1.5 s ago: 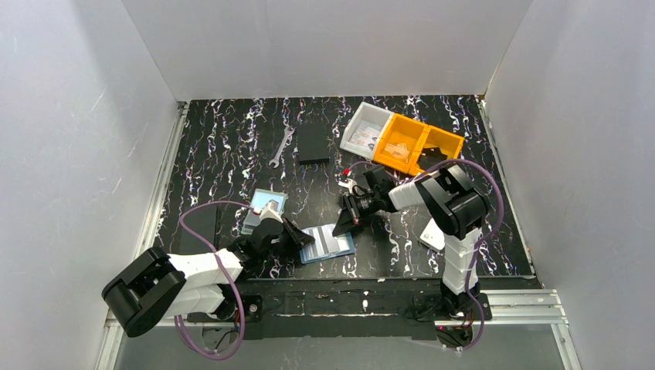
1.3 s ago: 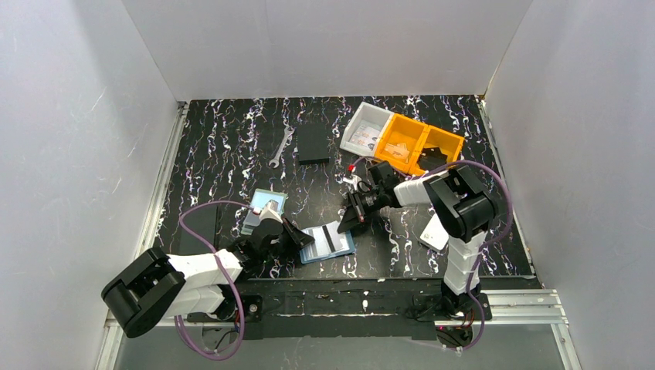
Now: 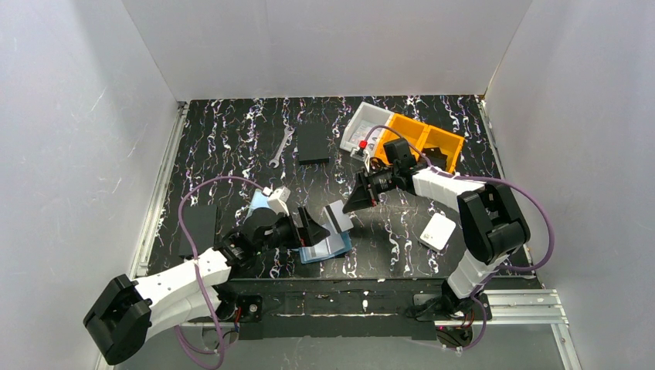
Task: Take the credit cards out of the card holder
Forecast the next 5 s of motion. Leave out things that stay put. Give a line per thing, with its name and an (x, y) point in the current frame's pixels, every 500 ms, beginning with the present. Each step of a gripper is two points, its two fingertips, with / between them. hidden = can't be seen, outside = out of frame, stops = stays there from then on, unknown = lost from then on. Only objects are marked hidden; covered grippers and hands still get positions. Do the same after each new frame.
white credit card with black stripe: (338, 217) (336, 216) (334, 215) (331, 214) (330, 219) (323, 208) (322, 204) (326, 203) (330, 202) (335, 200) (338, 211)
robot's left gripper: (309, 233)/(329, 232) (324, 225)/(337, 227) (339, 219)/(339, 219) (325, 218)/(326, 219) (320, 214)/(320, 215) (320, 201)/(320, 202) (318, 203)/(318, 204) (309, 208)/(325, 239) (298, 220)/(321, 227) (304, 195)/(324, 203) (327, 199)/(337, 204)
robot's right gripper: (342, 210)/(342, 210) (341, 205)/(341, 205) (342, 204)/(342, 204) (348, 208)/(345, 200) (344, 202)/(343, 196) (326, 214)/(328, 218) (327, 216)/(327, 216) (334, 207)/(334, 207) (340, 211)/(340, 211) (345, 215)/(345, 215) (349, 224)/(349, 224)

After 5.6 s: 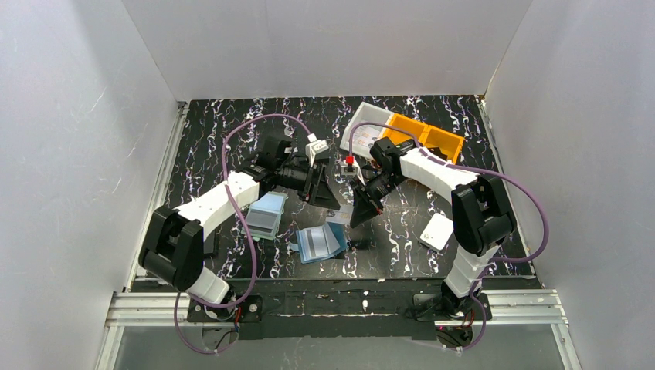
white credit card with black stripe: (340, 215) (336, 211) (328, 202) (310, 169) (322, 157) (333, 152) (342, 152) (345, 134) (355, 123) (361, 127) (361, 131)
robot's left gripper: (334, 204)/(340, 207) (339, 213)/(339, 213) (317, 200)/(318, 200) (302, 170)/(302, 170) (315, 154)/(315, 154) (333, 156)/(333, 156) (338, 156)/(338, 156) (333, 165)/(335, 161) (287, 184)/(307, 180) (282, 198)/(306, 210) (280, 197)/(303, 211)
robot's right gripper: (350, 225)/(350, 225) (351, 227)/(351, 226) (375, 204)/(375, 184) (363, 176)/(366, 164) (360, 180)/(362, 174) (354, 168)/(352, 168) (349, 151)/(348, 154) (345, 151)/(345, 151) (354, 118)/(354, 118) (367, 125)/(367, 125) (366, 123)/(366, 123)

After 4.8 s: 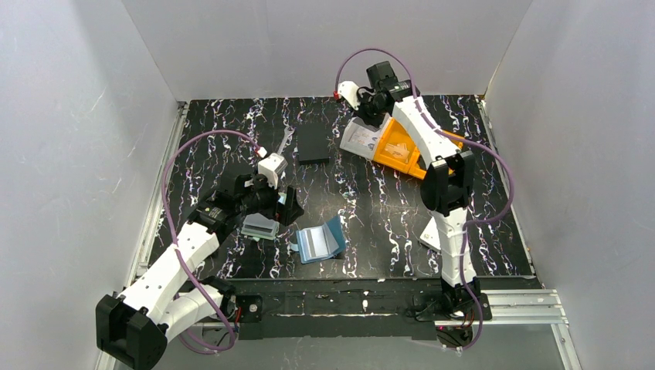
robot's left gripper: (280, 197)/(303, 211) (279, 196)/(302, 210) (279, 197)/(302, 210) (279, 197)/(302, 210) (279, 197)/(302, 210) (279, 197)/(302, 210) (278, 196)/(302, 210) (281, 198)/(302, 202) (294, 222)/(311, 219) (302, 244)/(328, 244) (300, 242)/(325, 242)
robot's right gripper: (366, 124)/(366, 124) (367, 130)/(367, 130) (364, 133)/(364, 133) (362, 137)/(362, 137) (361, 136)/(361, 136) (361, 138)/(361, 136) (366, 132)/(369, 125) (368, 143)/(381, 119) (387, 198)/(398, 175) (386, 213)/(396, 191) (380, 219)/(386, 200)

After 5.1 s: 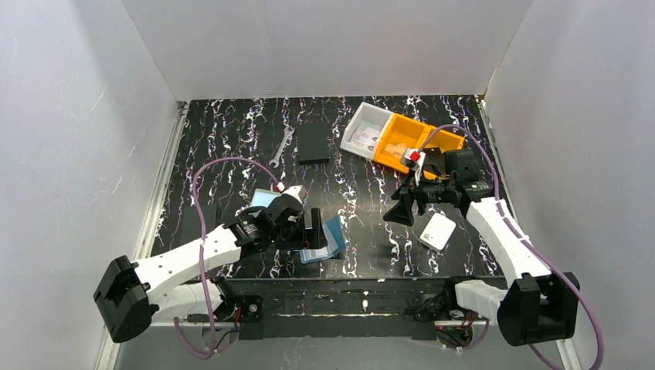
robot's left gripper: (299, 243)/(326, 242) (318, 238)/(323, 237) (332, 240)/(335, 240) (332, 236)/(337, 236) (311, 240)/(327, 237) (311, 243)/(327, 239) (310, 246)/(326, 241) (314, 246)/(330, 240) (316, 245)/(332, 239) (321, 241)/(335, 233) (311, 234)/(326, 224)
robot's right gripper: (382, 217)/(390, 198) (347, 228)/(347, 225) (342, 231)/(342, 230) (334, 226)/(334, 226) (338, 226)/(338, 226) (337, 231)/(337, 231) stops

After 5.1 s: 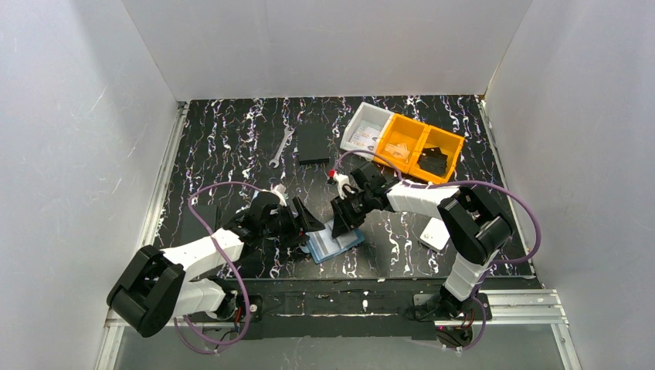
robot's left gripper: (309, 236)/(323, 226) (311, 238)/(324, 228) (310, 220)/(324, 215) (310, 224)/(324, 221) stops

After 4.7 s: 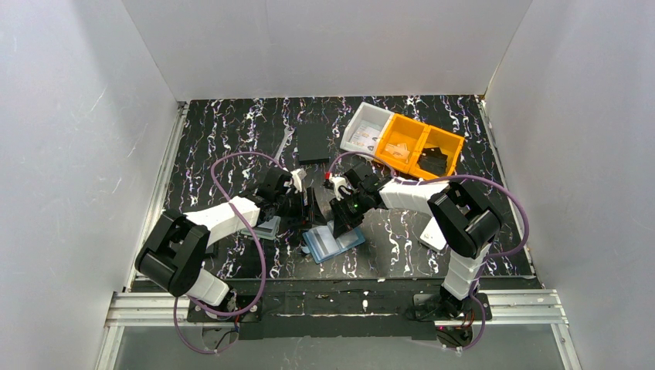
robot's left gripper: (312, 226)/(326, 223) (312, 226)/(325, 223) (315, 224)/(328, 221) (309, 227)/(323, 224) (311, 225)/(325, 223) (310, 227)/(324, 224) (312, 225)/(325, 222) (318, 222)/(330, 219) (321, 225)/(332, 219) (327, 224)/(337, 216) (331, 225)/(340, 216)
robot's right gripper: (334, 236)/(335, 236) (334, 236)/(335, 236) (333, 237)/(335, 236) (334, 236)/(335, 236) (334, 236)/(335, 236) (334, 236)/(335, 236) (334, 236)/(335, 236) (333, 237)/(335, 235) (333, 231)/(337, 229) (334, 228)/(339, 225) (336, 226)/(342, 219)

